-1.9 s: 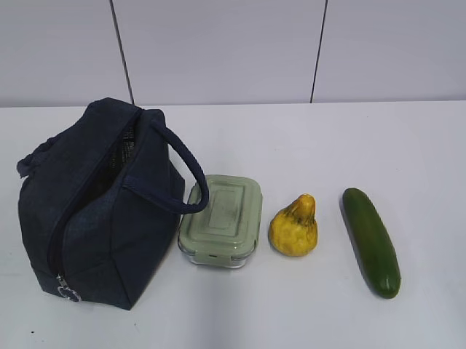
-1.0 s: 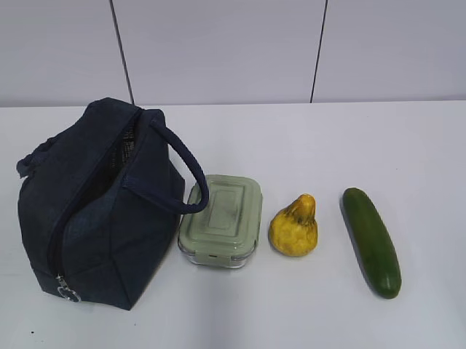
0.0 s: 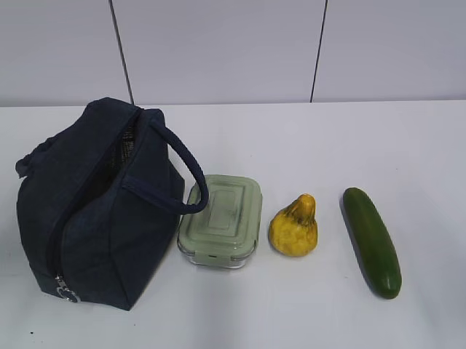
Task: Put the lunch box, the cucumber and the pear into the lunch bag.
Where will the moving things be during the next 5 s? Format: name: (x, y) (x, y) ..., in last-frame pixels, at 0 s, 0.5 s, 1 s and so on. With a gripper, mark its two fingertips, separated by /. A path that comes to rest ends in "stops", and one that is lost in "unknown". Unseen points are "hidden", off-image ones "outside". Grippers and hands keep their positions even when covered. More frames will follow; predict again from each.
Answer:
green cucumber: (372, 242) (372, 242) (372, 242) (372, 242) (373, 243) (363, 205) (160, 69) (95, 145) (140, 166) hidden hidden
robot's left gripper: outside (14, 169)/(32, 173) (52, 177)/(53, 177) (53, 174)/(54, 174) (54, 174)/(54, 174) (54, 172)/(55, 172) (59, 174)/(59, 174) stops
robot's right gripper: outside outside (417, 217)/(455, 207) (365, 214)/(402, 206) (348, 238)/(384, 230) (348, 201)/(374, 196) (138, 59)/(170, 66) (79, 144)/(111, 143) (111, 163)/(155, 155) (214, 107)/(254, 93) (298, 189)/(334, 177)

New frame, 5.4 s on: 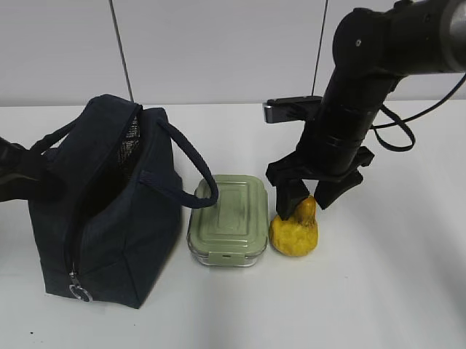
green-lidded lunch box: (229, 220) (229, 220) (229, 220) (229, 220) (229, 220) (229, 220) (229, 220) (229, 220) (229, 219) (181, 185) (129, 149)
yellow pear: (294, 228) (251, 159) (151, 106) (119, 163) hidden hidden hidden hidden hidden hidden hidden
robot's right gripper: (283, 217)/(316, 208) (307, 163)/(316, 160) (118, 78)/(130, 78) (126, 170)/(139, 167) (191, 97)/(225, 98) (267, 194)/(294, 205) (249, 196)/(272, 211) (240, 205)/(262, 220) (242, 210)/(254, 219) (282, 145)/(295, 153) (172, 57)/(191, 68)

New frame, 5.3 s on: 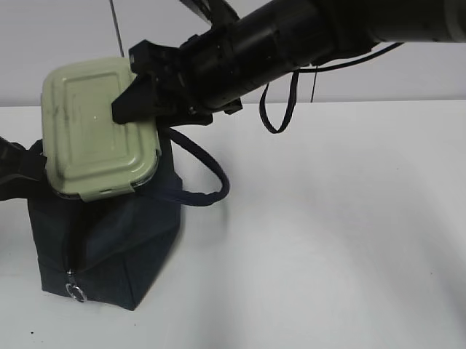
dark blue lunch bag: (104, 204) (109, 205) (108, 205) (108, 206) (106, 206) (106, 205) (130, 171) (185, 192) (209, 199) stops
green-lidded lunch box: (100, 129) (129, 169) (120, 190) (113, 210) (114, 211) (114, 217) hidden (208, 220) stops
robot's left gripper: (57, 171)/(57, 171) (60, 170)/(60, 170) (60, 171)/(60, 171) (59, 171)/(60, 171) (60, 172)/(60, 172) (60, 175)/(60, 175) (76, 126)/(76, 126) (160, 146)/(160, 146) (149, 137)/(169, 140) (83, 87)/(109, 92) (25, 144)/(51, 156)
robot's right gripper: (121, 113)/(144, 119) (171, 163)/(193, 163) (108, 184)/(142, 183) (98, 105)/(146, 100) (149, 173)/(185, 164) (152, 170)/(152, 170) (183, 118)/(184, 118) (258, 150)/(258, 150) (246, 144)/(278, 135) (231, 154)/(269, 133) (204, 333)/(240, 287)

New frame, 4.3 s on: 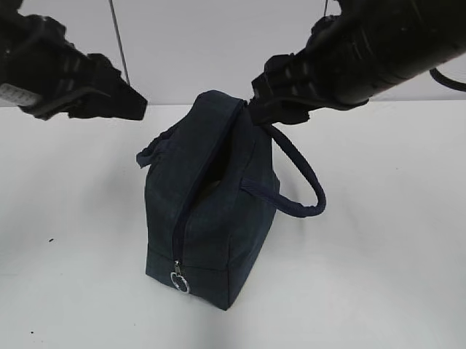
robot's left gripper: (121, 82)/(144, 85) (41, 135)/(68, 145) (25, 149)/(50, 161) (25, 150)/(50, 161) (25, 150)/(50, 162) (25, 150)/(50, 161) (25, 150)/(50, 161) (25, 150)/(49, 161) (25, 150)/(49, 161) (25, 150)/(49, 162) (28, 168)/(52, 183)
robot's right gripper: (252, 118)/(289, 108) (196, 270)/(235, 229) (193, 344)/(228, 305) outside/(206, 321) (163, 332)/(192, 311) (153, 318)/(182, 299) (155, 314)/(181, 298) (165, 304)/(181, 295) (174, 299)/(177, 297) (174, 304)/(174, 304) (177, 270)/(177, 269)

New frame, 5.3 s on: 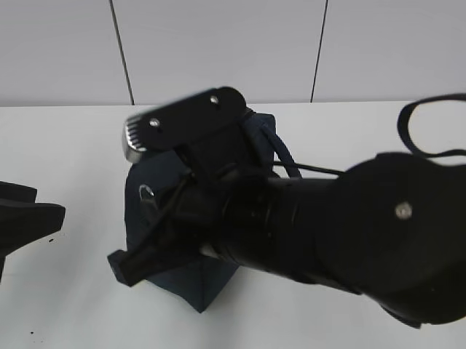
dark blue lunch bag: (201, 202) (202, 203) (203, 204) (202, 207) (194, 216) (185, 217) (175, 219) (169, 216) (167, 198) (162, 181) (162, 175)
robot's left gripper: (35, 180)/(57, 197) (109, 187)/(132, 211) (155, 199)/(157, 201) (159, 208)/(160, 209) (132, 211)/(133, 211) (90, 156)/(114, 172) (183, 92)/(203, 96) (203, 105)/(205, 105) (188, 75)/(190, 76) (182, 61)/(185, 61) (180, 57)/(185, 58)
robot's right gripper: (143, 213)/(143, 213) (163, 175)/(164, 175) (169, 168)/(169, 167) (218, 101)/(218, 101) (270, 100)/(270, 100) (251, 104)/(251, 104) (250, 104)/(251, 104) (250, 106)/(250, 106) (267, 139)/(268, 139) (272, 139)/(272, 139) (280, 137)/(281, 137)

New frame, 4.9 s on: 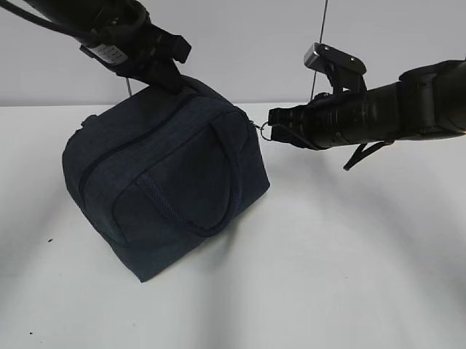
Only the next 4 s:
robot's left gripper: (181, 59)/(184, 59) (147, 55)/(174, 61) (68, 28)/(94, 35) outside/(19, 95) outside outside stops
robot's right gripper: (279, 138)/(280, 138) (259, 105)/(285, 107) (322, 131)/(355, 130) outside outside outside stops

